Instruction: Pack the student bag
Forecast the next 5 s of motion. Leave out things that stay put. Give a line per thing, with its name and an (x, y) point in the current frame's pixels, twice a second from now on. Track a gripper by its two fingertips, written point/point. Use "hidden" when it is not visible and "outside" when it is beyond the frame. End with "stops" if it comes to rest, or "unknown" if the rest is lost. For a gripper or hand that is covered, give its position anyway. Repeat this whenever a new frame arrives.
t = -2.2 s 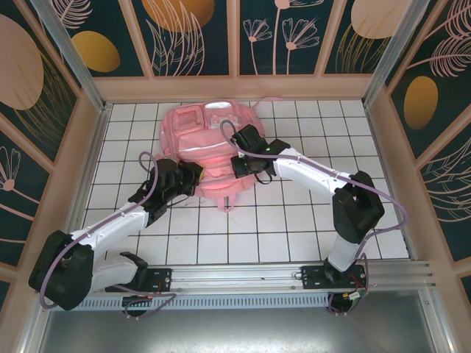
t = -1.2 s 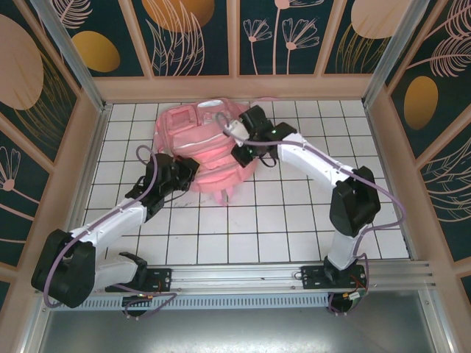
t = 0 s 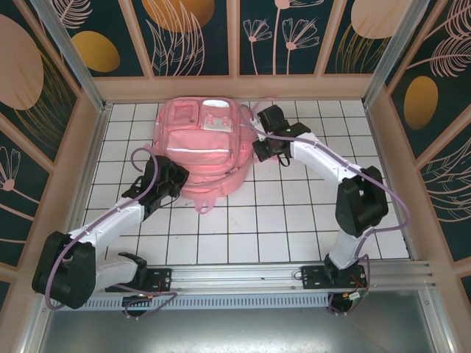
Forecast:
robot's left gripper: (185, 172)/(186, 172) (186, 169)/(187, 169) (187, 170)/(187, 169) (185, 169)/(185, 168) (178, 175)/(181, 169) (188, 163)/(205, 158) (206, 161)/(221, 174) (206, 161)/(215, 173) (210, 153)/(211, 154) (206, 152)/(206, 153) (206, 151)/(207, 151)
robot's right gripper: (262, 149)/(262, 149) (234, 166)/(244, 159) (232, 172)/(237, 169) (242, 166)/(242, 166) (236, 152)/(248, 152) (247, 148)/(262, 154) (266, 145)/(284, 154) (267, 145)/(284, 153) (258, 148)/(274, 151) (230, 162)/(238, 155) (222, 169)/(226, 163)

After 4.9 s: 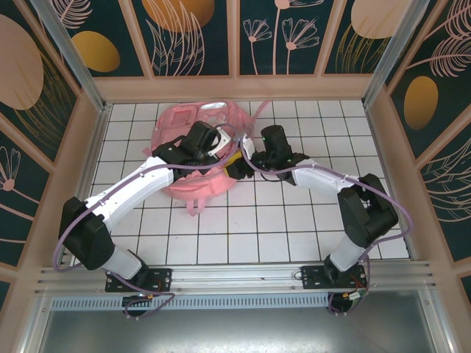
robot's left gripper: (206, 150)/(207, 151) (207, 151)/(207, 151) (207, 149)/(208, 150) (209, 152)/(209, 152) (211, 154)/(211, 154) (215, 157)/(215, 157) (217, 157)/(217, 158) (217, 157)/(218, 157) (219, 153)/(220, 153) stops
robot's right gripper: (223, 169)/(228, 162) (220, 169)/(222, 166) (224, 166)/(224, 166) (246, 154)/(246, 154) (232, 164)/(240, 158) (223, 168)/(230, 165) (224, 174)/(230, 173) (226, 171)/(229, 171) (233, 165)/(233, 165) (249, 154)/(249, 154) (245, 162)/(256, 159)

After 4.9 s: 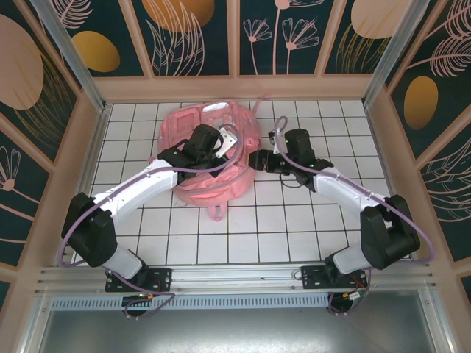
robot's left gripper: (222, 155)/(222, 155) (222, 155)/(222, 155) (222, 155)/(222, 155) (222, 154)/(223, 155) (226, 153)/(226, 154) (221, 159)/(222, 160) (219, 159)/(219, 160) (219, 159)/(219, 160) (219, 160)/(219, 160) (219, 164)/(220, 165) (219, 165)/(220, 166)
robot's right gripper: (248, 159)/(259, 160) (240, 169)/(246, 161) (237, 170)/(239, 166) (241, 166)/(241, 166) (248, 162)/(248, 162) (254, 157)/(262, 152) (242, 174)/(247, 166) (236, 174)/(239, 170) (243, 168)/(243, 168) (252, 155)/(253, 154) (252, 143)/(253, 143)

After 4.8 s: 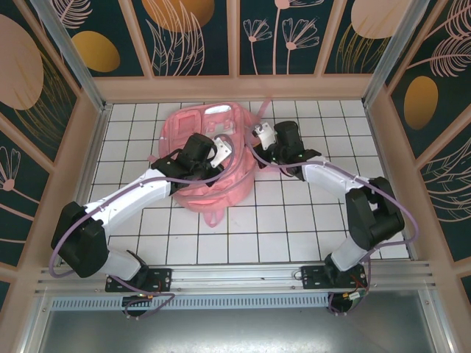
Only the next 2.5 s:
robot's left gripper: (219, 165)/(220, 165) (205, 151)/(224, 164) (124, 157)/(152, 149) (114, 177)/(140, 168) (123, 164)/(149, 158) (122, 162)/(148, 156)
robot's right gripper: (253, 148)/(254, 148) (261, 138)/(276, 134) (319, 138)/(345, 146) (328, 159)/(353, 166) (318, 159)/(343, 162) (319, 156)/(343, 160)

